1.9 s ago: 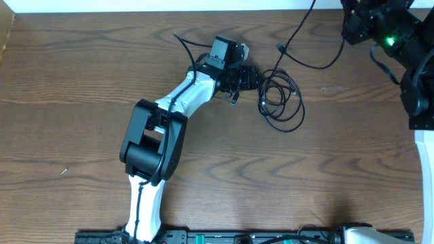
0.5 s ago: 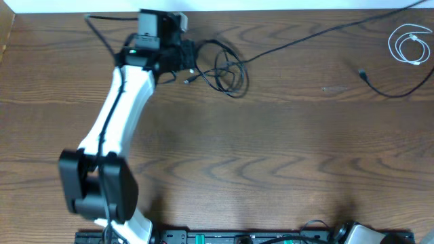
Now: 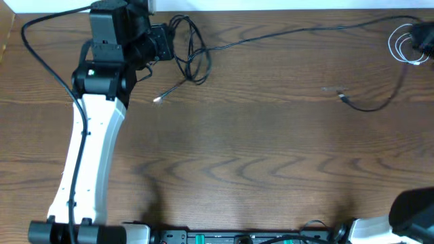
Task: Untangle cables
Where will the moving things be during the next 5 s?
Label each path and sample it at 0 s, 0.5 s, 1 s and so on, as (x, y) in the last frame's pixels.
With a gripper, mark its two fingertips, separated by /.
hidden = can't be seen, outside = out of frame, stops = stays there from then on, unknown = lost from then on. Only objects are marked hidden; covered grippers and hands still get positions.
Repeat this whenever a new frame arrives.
long black cable: (270, 53) (252, 72) (251, 72) (252, 72) (252, 72) (251, 72) (247, 70) (233, 81) (223, 103) (227, 95) (228, 94)
short black cable: (190, 60) (216, 59) (213, 59) (219, 62) (220, 63) (219, 64) (227, 72) (239, 93) (235, 99) (239, 83) (240, 83)
robot's left gripper: (176, 28)/(177, 28) (196, 6)/(197, 7) (196, 2)/(197, 2) outside outside outside outside outside (128, 14)/(128, 13) (189, 40)/(198, 38) (226, 61)/(240, 62)
robot's right gripper: (401, 26)/(401, 26) (311, 33)/(337, 30) (261, 44)/(281, 33) (233, 64)/(247, 56) (229, 62)/(239, 59) (225, 60)/(234, 58) (232, 76)/(238, 76) (270, 85)/(273, 86) (261, 75)/(261, 75) (258, 51)/(258, 51) (265, 50)/(265, 50)

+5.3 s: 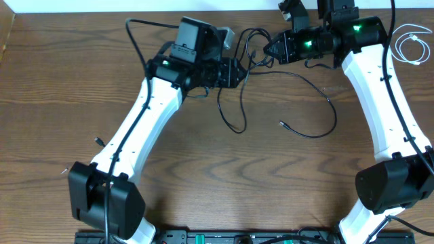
long black cable: (229, 94) (229, 94) (230, 94) (232, 94) (232, 94) (232, 94) (229, 94) (229, 94) (225, 94) (220, 92) (216, 91)
short black cable: (242, 81) (244, 83) (240, 79) (232, 77) (233, 86) (249, 99) (246, 102) (245, 102) (245, 103) (243, 102) (242, 101)
robot's left gripper: (233, 73)/(246, 74) (242, 76)/(255, 79) (248, 78)/(249, 78) (194, 57)/(195, 57) (187, 65)/(201, 64) (197, 51)/(214, 52) (239, 51)/(254, 53) (246, 49)/(247, 49) (233, 47)/(235, 47) (224, 32)/(225, 32) (223, 34)/(225, 34)
robot's right gripper: (266, 50)/(266, 50) (266, 50)/(266, 50) (268, 50)/(268, 50) (276, 48)/(276, 48) (276, 48)/(276, 48) (272, 46)/(272, 46) (262, 50)/(262, 50) (261, 52)/(261, 52) (284, 56)/(287, 56) (273, 51)/(283, 50) (274, 45)/(287, 42)

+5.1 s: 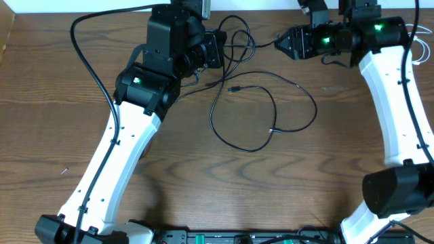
long black cable: (216, 91) (214, 91) (212, 88) (206, 83) (200, 80) (196, 79) (190, 80) (184, 81) (183, 85) (178, 91) (176, 91)
short black cable: (241, 100) (240, 102) (239, 99) (235, 96) (232, 98) (231, 101) (240, 103) (256, 103) (267, 104) (336, 39) (388, 85)
robot's left gripper: (223, 35)/(225, 35) (222, 44)/(223, 44) (209, 21)/(211, 21) outside outside outside outside outside (141, 4)/(142, 4) (148, 21)/(149, 21) (148, 22)/(149, 21)
robot's right gripper: (276, 44)/(289, 41) (264, 71)/(279, 54) (294, 33)/(315, 24) (268, 48)/(280, 43) (225, 69)/(231, 56) (197, 67)/(206, 54) (212, 57)/(212, 57) (269, 74)/(269, 74) (273, 59)/(273, 59) outside outside

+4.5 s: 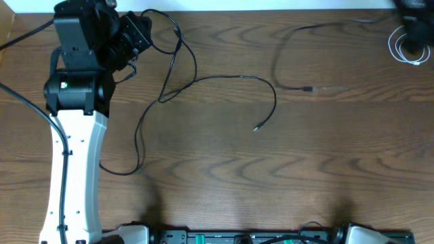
long black cable: (178, 91) (176, 91) (176, 91) (176, 91) (176, 91) (180, 93) (189, 98) (202, 111) (210, 121) stops
short black cable: (336, 39) (388, 85) (422, 121) (430, 115) (429, 113) (429, 118) (429, 122) stops
robot's left gripper: (148, 21)/(149, 21) (148, 22)/(149, 21) (148, 22)/(149, 21) (147, 22)/(148, 21) (147, 22)/(148, 22) (148, 25)/(149, 24) (204, 34)/(205, 34) (253, 53)/(257, 53) (247, 59)/(275, 60) (142, 75)/(176, 66) (123, 124)/(150, 115)
robot's right gripper: outside outside outside outside outside outside (355, 34)/(371, 39) (328, 37)/(346, 40) (336, 37)/(355, 42) (287, 44)/(312, 42) (281, 51)/(309, 46)

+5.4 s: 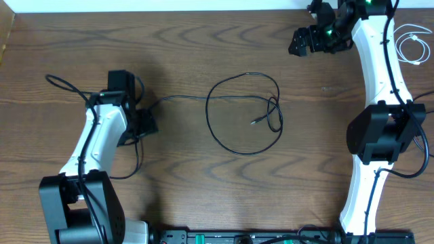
long black cable: (212, 121) (212, 121) (213, 119) (221, 110) (234, 112) (246, 115) (255, 117) (252, 117) (249, 118) (244, 119) (237, 121)
robot's left gripper: (126, 138)/(150, 130) (126, 145)/(145, 138) (143, 138)/(144, 138) (155, 95)/(156, 94) (223, 51)/(224, 50) (276, 92)/(286, 88) (280, 98)/(303, 96) (230, 125)/(259, 125) (215, 119)/(246, 124) (249, 88)/(278, 109) (221, 69)/(253, 86)
robot's right gripper: (290, 51)/(318, 48) (290, 53)/(318, 50) (290, 53)/(318, 50) (290, 53)/(318, 50) (290, 55)/(318, 52) (293, 54)/(321, 52) (297, 55)/(325, 54) (297, 55)/(325, 55) (297, 55)/(325, 55) (297, 55)/(325, 55) (283, 53)/(307, 52)

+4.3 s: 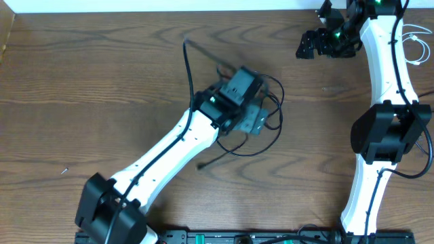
long black cable: (248, 118) (240, 120) (232, 122) (232, 122) (232, 122) (232, 121) (238, 115) (253, 103) (264, 104) (275, 106) (269, 102)
robot's left gripper: (233, 102)/(263, 116) (246, 87)/(273, 110) (144, 45)/(186, 44) (91, 67)/(129, 50) (73, 81)/(108, 59) (75, 82)/(109, 60) (75, 82)/(109, 60) (75, 82)/(109, 60) (75, 82)/(109, 60) (79, 82)/(113, 61) (80, 83)/(113, 62)
robot's right gripper: (297, 55)/(325, 55) (293, 54)/(319, 54) (246, 64)/(268, 57) (200, 113)/(219, 99) (184, 145)/(202, 128) (186, 149)/(198, 137) (200, 135)/(200, 135) (261, 90)/(261, 90) (283, 115)/(294, 114) (273, 114)/(292, 112) (268, 110)/(280, 108)

